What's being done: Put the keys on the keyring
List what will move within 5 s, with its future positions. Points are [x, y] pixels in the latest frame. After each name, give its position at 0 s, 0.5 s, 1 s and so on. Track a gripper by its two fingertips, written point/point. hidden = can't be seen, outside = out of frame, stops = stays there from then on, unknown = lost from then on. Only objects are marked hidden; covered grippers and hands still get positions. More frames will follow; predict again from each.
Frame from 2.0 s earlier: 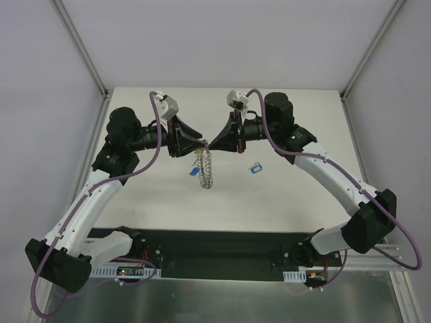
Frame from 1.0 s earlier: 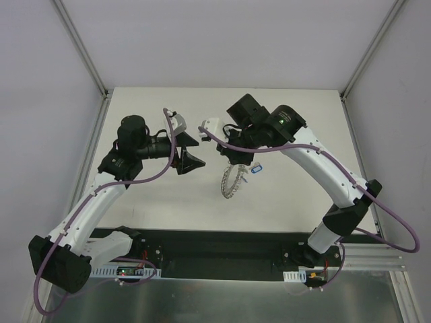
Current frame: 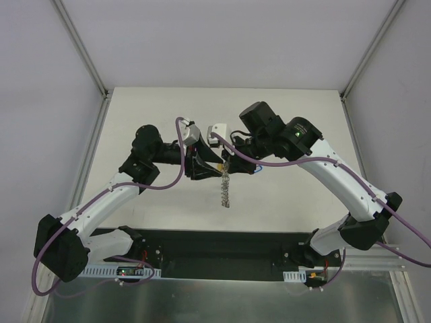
large metal keyring with small rings: [226, 183] [231, 184] [227, 188] [222, 177] [228, 174] [231, 179] [228, 173] [225, 181] stops
robot's left gripper: [224, 161]/[222, 172] [227, 165]/[226, 170] [227, 166]/[227, 167] [226, 161]/[226, 161] [227, 159]/[227, 159] [226, 158]/[227, 159] [225, 152]/[226, 166] [226, 149]/[226, 161] [230, 157]/[230, 164] [230, 160]/[230, 164] [230, 162]/[230, 165]
robot's right gripper: [229, 171]/[229, 171] [228, 170]/[228, 170] [230, 169]/[231, 164] [234, 166]/[235, 159] [229, 160]/[230, 154] [228, 160]/[228, 160] [232, 159]/[232, 159] [232, 165]/[232, 165] stops

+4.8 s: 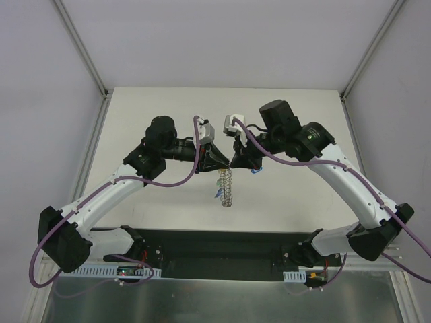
large metal keyring with small rings: [226, 183] [229, 181] [215, 174] [201, 167] [198, 169] [196, 171] [198, 173] [197, 175] [200, 174] [201, 170] [200, 169]
key with blue tag: [255, 168] [255, 168] [255, 168] [255, 168] [255, 168] [255, 168] [255, 168] [255, 168] [254, 163] [248, 165] [245, 175]
robot's left gripper: [230, 162]/[230, 165] [231, 164]/[231, 164] [225, 163]/[225, 163] [200, 152]/[200, 153] [195, 157]/[195, 157] [193, 158]/[193, 159] [193, 159]/[193, 159] [193, 159]/[193, 159] [195, 160]/[195, 161] [199, 150]/[200, 150] [196, 153]/[196, 154]
robot's right gripper: [231, 165]/[231, 165] [231, 165]/[231, 165] [234, 163]/[239, 150] [246, 164]/[258, 156] [257, 165]/[265, 164] [259, 165]/[263, 164] [259, 164]/[261, 163] [260, 164]/[261, 164] [260, 159]/[260, 159] [252, 149]/[252, 149] [247, 178]/[247, 178]

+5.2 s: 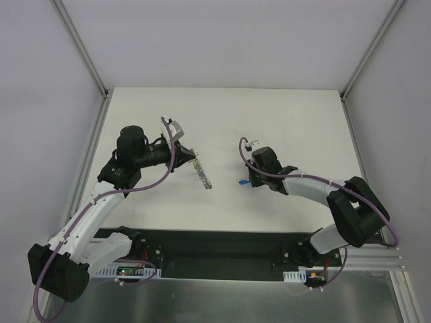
large metal keyring with small rings: [200, 170] [199, 171] [199, 171] [200, 171] [205, 171] [216, 174] [218, 181] [221, 185] stops
key with blue tag: [246, 181] [246, 181] [247, 181] [247, 180] [245, 163] [242, 161] [236, 169] [232, 174] stops
robot's left gripper: [196, 154]/[196, 154] [196, 154]/[196, 154] [196, 154]/[196, 155] [197, 155]/[197, 155] [201, 154]/[202, 154] [214, 156]/[214, 157] [219, 164]/[219, 165] [223, 168]/[222, 169] stops
robot's right gripper: [250, 178]/[250, 178] [251, 179]/[253, 179] [252, 179]/[254, 178] [253, 179]/[253, 179] [249, 159]/[249, 159] [242, 157]/[242, 157] [236, 165]/[236, 165] [233, 168]/[233, 168] [232, 167]/[232, 167] stops

